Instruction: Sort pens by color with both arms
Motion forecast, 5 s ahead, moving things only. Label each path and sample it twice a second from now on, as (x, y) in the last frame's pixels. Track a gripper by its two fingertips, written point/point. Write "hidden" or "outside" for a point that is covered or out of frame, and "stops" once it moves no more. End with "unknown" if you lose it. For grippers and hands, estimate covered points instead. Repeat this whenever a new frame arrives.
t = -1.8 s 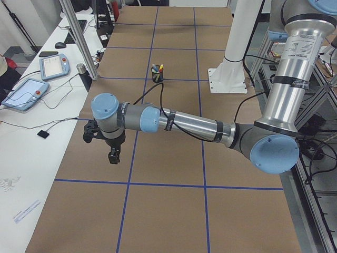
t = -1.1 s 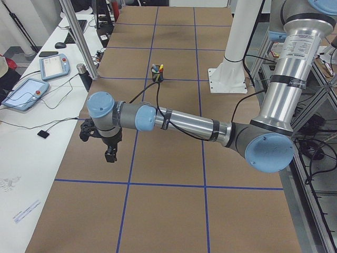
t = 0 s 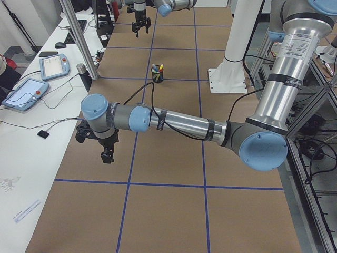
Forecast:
robot's right gripper: (137, 38)/(146, 34) (144, 50)/(154, 45) (149, 56)/(157, 51) (154, 62)/(159, 55) (153, 67)/(157, 60) (151, 67)/(155, 61) (152, 67)/(155, 62) (152, 69)/(154, 64) (152, 70)/(154, 66) (154, 70)/(156, 67) (155, 70)/(156, 68)

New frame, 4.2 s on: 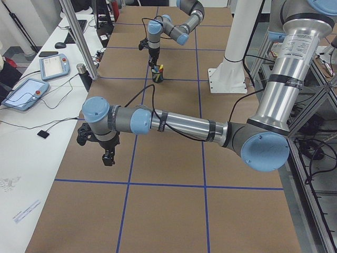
blue pen: (156, 74) (156, 74) (156, 74) (156, 74) (156, 74) (156, 74) (156, 73) (156, 73) (155, 71) (154, 70) (153, 66)
robot's left gripper: (112, 163)/(117, 145) (112, 163)/(117, 145) (112, 163)/(117, 145) (112, 163)/(117, 144) (112, 163)/(117, 145) (112, 163)/(117, 145) (112, 163)/(117, 145) (112, 163)/(117, 145) (112, 157)/(116, 139) (114, 146)/(117, 129) (120, 136)/(120, 119)
robot's right gripper: (152, 70)/(155, 66) (155, 70)/(156, 67) (155, 70)/(156, 67) (155, 69)/(156, 67) (154, 68)/(155, 66) (153, 67)/(154, 65) (152, 67)/(154, 65) (152, 67)/(154, 65) (152, 67)/(154, 65) (152, 67)/(153, 65) (148, 61)/(149, 60)

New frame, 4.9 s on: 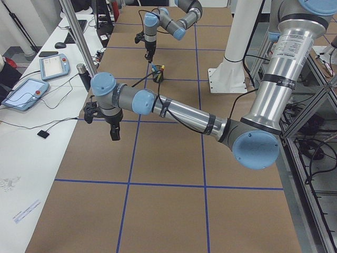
blue pen: (154, 69) (151, 54) (148, 38) (147, 27) (148, 28) (147, 35) (147, 42) (147, 48) (147, 51) (148, 55) (148, 56)
red and white marker: (158, 74) hidden hidden hidden (158, 74) (158, 74) (158, 74) (158, 74) (158, 73) (158, 72) (151, 64)
robot's left gripper: (118, 139)/(119, 122) (130, 115)/(129, 101) (143, 89)/(140, 77) (155, 79)/(150, 67) (164, 75)/(160, 63) (168, 74)/(164, 65) (165, 74)/(162, 66) (163, 74)/(161, 68) (162, 73)/(161, 70) (161, 70)/(161, 68) (164, 62)/(164, 60)
robot's right gripper: (150, 63)/(150, 62) (145, 52)/(146, 51) (142, 35)/(143, 34) (141, 18)/(142, 17) (141, 24)/(142, 23) (143, 36)/(143, 34) (142, 44)/(142, 42) (139, 47)/(139, 45) (140, 51)/(140, 50) (142, 53)/(142, 52) (139, 53)/(140, 48)

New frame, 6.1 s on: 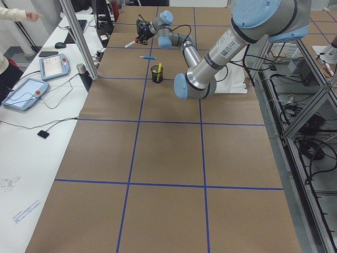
red and white marker: (132, 43) (133, 51) (135, 59) (136, 66) stops
robot's left gripper: (137, 43)/(137, 40) (132, 48)/(132, 46) (134, 48)/(134, 43) (138, 46)/(139, 34) (136, 57)/(138, 45) (137, 78)/(138, 67) (133, 111)/(136, 97) (124, 136)/(128, 121) (117, 156)/(123, 139) (116, 162)/(122, 145) (116, 161)/(122, 144)
robot's right gripper: (134, 7)/(138, 2) (135, 3)/outside (137, 3)/outside (137, 3)/outside (138, 7)/(142, 2) (138, 22)/(144, 18) (141, 37)/(149, 34) (148, 50)/(149, 43) (155, 59)/(153, 51) (156, 65)/(151, 58) (154, 71)/(149, 63)

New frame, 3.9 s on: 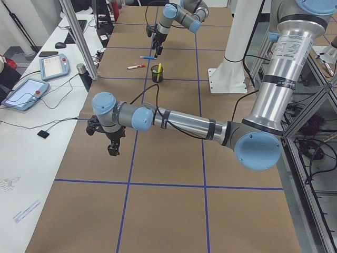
robot's left gripper: (118, 154)/(123, 137) (116, 162)/(122, 145) (116, 161)/(122, 143) (113, 161)/(119, 144) (112, 161)/(118, 144) (112, 161)/(118, 144) (112, 161)/(118, 144) (112, 163)/(118, 146) (112, 163)/(119, 146) (112, 163)/(118, 146) (109, 158)/(115, 141)
robot's right gripper: (155, 58)/(152, 50) (157, 64)/(152, 56) (154, 70)/(149, 63) (153, 72)/(149, 65) (154, 73)/(150, 67) (154, 74)/(150, 68) (153, 73)/(149, 68) (152, 73)/(149, 69) (152, 73)/(149, 69) (151, 72)/(150, 71) (150, 70)/(149, 69)

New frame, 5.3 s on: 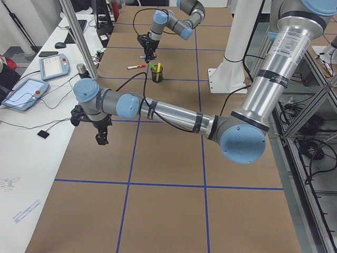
green pen: (154, 69) (145, 49) (140, 47) (135, 47) (131, 48) (132, 54) (134, 59) (134, 66) (133, 73) (131, 78) (131, 79)
yellow pen: (158, 72) hidden hidden hidden (158, 72) (158, 72) (158, 71) (157, 71) (155, 70) (150, 69) (140, 66)
robot's left gripper: (106, 143)/(110, 126) (119, 101)/(117, 87) (137, 72)/(131, 62) (149, 59)/(142, 52) (158, 61)/(151, 55) (164, 66)/(158, 60) (162, 67)/(158, 63) (161, 68)/(158, 65) (158, 66)/(157, 65) (157, 65)/(156, 64) (152, 59)/(151, 57)
robot's right gripper: (147, 64)/(146, 62) (139, 44)/(138, 42) (128, 29)/(128, 28) (127, 38)/(127, 37) (122, 43)/(122, 43) (123, 48)/(124, 48) (126, 55)/(126, 54) (128, 59)/(129, 58) (129, 61)/(129, 59) (123, 52)/(126, 48) (122, 41)/(126, 37)

